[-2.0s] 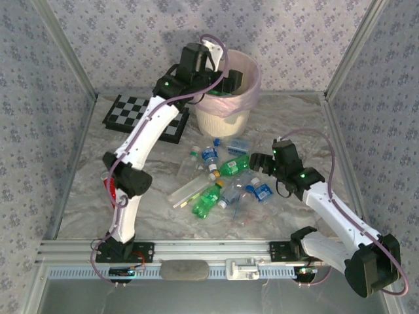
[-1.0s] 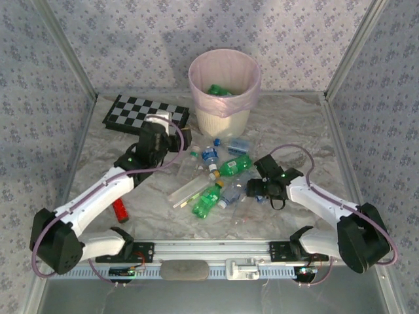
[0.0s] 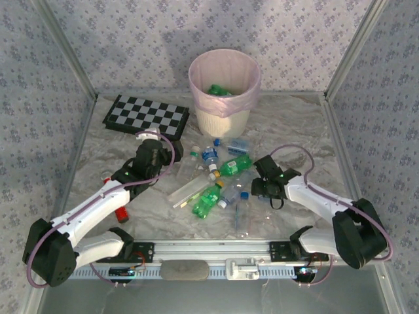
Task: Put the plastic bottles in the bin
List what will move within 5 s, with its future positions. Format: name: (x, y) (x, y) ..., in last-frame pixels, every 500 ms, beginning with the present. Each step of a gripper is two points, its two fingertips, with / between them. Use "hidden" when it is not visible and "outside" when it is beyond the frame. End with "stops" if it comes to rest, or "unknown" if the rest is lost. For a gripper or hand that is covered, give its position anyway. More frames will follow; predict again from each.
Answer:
clear bottle with blue label: (264, 196) (266, 152) (255, 84) (227, 58) (218, 74) hidden hidden hidden hidden hidden hidden
robot's left gripper: (154, 148)/(176, 143) (144, 165)/(165, 156) (140, 174)/(160, 164) (140, 180)/(160, 170) (140, 181)/(160, 170) (139, 182)/(159, 171) (145, 178)/(165, 171) (166, 167)/(187, 164) (175, 159)/(197, 157) (171, 160)/(193, 157) (168, 161)/(191, 157)
robot's right gripper: (257, 189)/(271, 191) (258, 143)/(273, 144) (243, 73)/(259, 74) (219, 46)/(234, 46) (207, 68)/(221, 68) (202, 68)/(223, 67) (204, 71)/(228, 66) (229, 114)/(254, 109) (249, 164)/(273, 167) (235, 198)/(258, 203) (235, 207)/(254, 211)

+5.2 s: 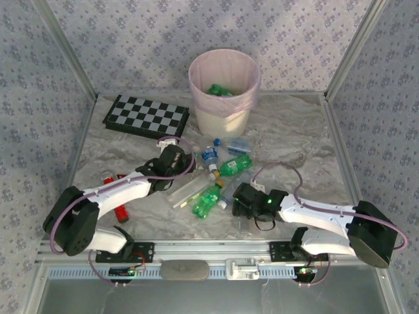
clear bottle with blue cap: (245, 215) (249, 215) (245, 160) (241, 105) (233, 65) (225, 76) (220, 88) stops
robot's left gripper: (167, 162)/(189, 158) (164, 162)/(186, 157) (142, 163)/(162, 152) (136, 172)/(155, 160) (137, 174)/(156, 163) (139, 175)/(158, 165) (144, 177)/(163, 168) (157, 168)/(178, 164) (175, 159)/(197, 160) (179, 160)/(200, 164) (180, 164)/(198, 168)
robot's right gripper: (238, 209)/(254, 212) (242, 210)/(254, 213) (252, 170)/(262, 173) (242, 94)/(254, 94) (226, 58)/(238, 58) (217, 78)/(229, 78) (212, 69)/(234, 71) (227, 77)/(250, 77) (244, 133)/(266, 135) (251, 146)/(271, 154) (250, 147)/(269, 155)

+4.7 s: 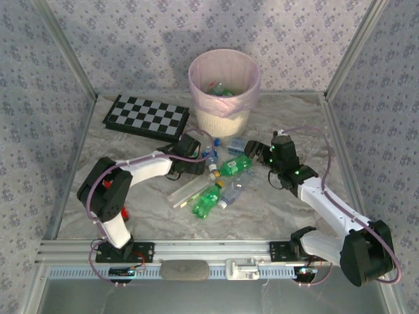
clear bottle with green neck band: (188, 166) (189, 166) (188, 165) (181, 138) (175, 112) (168, 85) (188, 86) (208, 87) (224, 88) hidden hidden
robot's left gripper: (178, 162)/(199, 166) (181, 165)/(197, 168) (181, 162)/(193, 165) (168, 154)/(181, 154) (149, 131)/(163, 130) (162, 85)/(176, 85) (195, 60)/(208, 62) (217, 73)/(229, 77) (213, 76)/(231, 83) (219, 77)/(240, 87) (196, 98)/(220, 109)
robot's right gripper: (250, 145)/(269, 154) (251, 146)/(270, 155) (251, 146)/(270, 155) (250, 147)/(269, 156) (248, 148)/(267, 157) (247, 148)/(266, 157) (250, 149)/(269, 158) (252, 151)/(270, 160) (252, 153)/(271, 162) (251, 154)/(270, 164) (244, 158)/(262, 168)

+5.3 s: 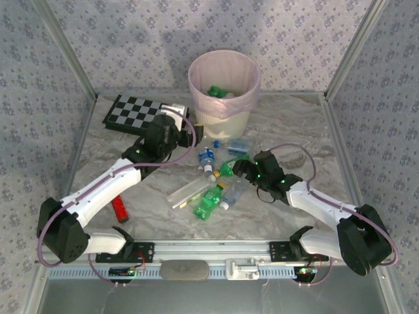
clear bottle with white cap: (237, 190) (237, 190) (237, 190) (239, 190) (241, 191) (247, 182) (252, 143) (252, 102) (236, 67) (220, 74) (213, 79)
robot's left gripper: (174, 121)/(199, 126) (160, 160)/(182, 155) (160, 162)/(182, 157) (161, 163)/(182, 157) (162, 164)/(183, 158) (160, 163)/(182, 157) (153, 157)/(175, 150) (150, 170)/(171, 163) (148, 171)/(169, 164) (146, 175)/(167, 168) (146, 176)/(167, 168)
robot's right gripper: (237, 167)/(255, 177) (234, 175)/(252, 187) (235, 179)/(251, 191) (239, 182)/(251, 191) (239, 182)/(248, 189) (245, 170)/(253, 176) (261, 133)/(269, 137) (250, 84)/(258, 86) (234, 48)/(241, 51) (212, 68)/(220, 70) (205, 69)/(220, 72)

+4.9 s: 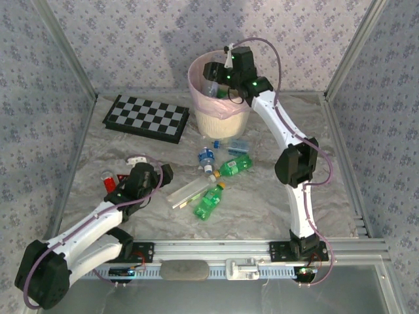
square clear bottle: (190, 192) (190, 192) (190, 192) (190, 192) (192, 194) (193, 190) (191, 188) (190, 185) (191, 144) (192, 102) (210, 63)
robot's left gripper: (146, 175)/(167, 168) (146, 176)/(166, 168) (149, 169)/(171, 163) (165, 164)/(187, 167) (184, 179)/(204, 190) (183, 184)/(202, 195) (185, 189)/(198, 196) (186, 185)/(196, 191) (191, 162)/(202, 166) (189, 109)/(201, 113) (204, 54)/(216, 59)
robot's right gripper: (207, 69)/(219, 72) (203, 70)/(223, 74) (218, 82)/(240, 83) (242, 133)/(264, 137) (248, 147)/(268, 155) (247, 146)/(266, 155) (246, 147)/(266, 155) (246, 147)/(266, 155) (243, 149)/(263, 157) (240, 150)/(259, 158) (236, 152)/(256, 160)

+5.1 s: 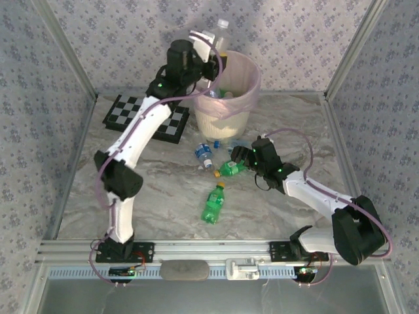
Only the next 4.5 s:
square clear bottle: (214, 56) (227, 69) (233, 86) stops
green bottle with yellow cap: (234, 166) (234, 166) (234, 166) (234, 166) (234, 166) (234, 167) (234, 167) (238, 169) (239, 162) (249, 139)
robot's left gripper: (211, 51)/(223, 56) (224, 66)/(235, 70) (224, 70)/(241, 74) (220, 69)/(240, 75) (196, 92)/(218, 99) (164, 138)/(187, 136) (146, 167)/(167, 160) (147, 168)/(167, 160) stops
robot's right gripper: (236, 152)/(256, 160) (237, 153)/(257, 160) (238, 153)/(258, 161) (238, 154)/(258, 161) (234, 159)/(252, 169) (229, 159)/(243, 173) (231, 159)/(244, 174) (235, 164)/(243, 173) (234, 162)/(242, 171) (244, 131)/(255, 136)

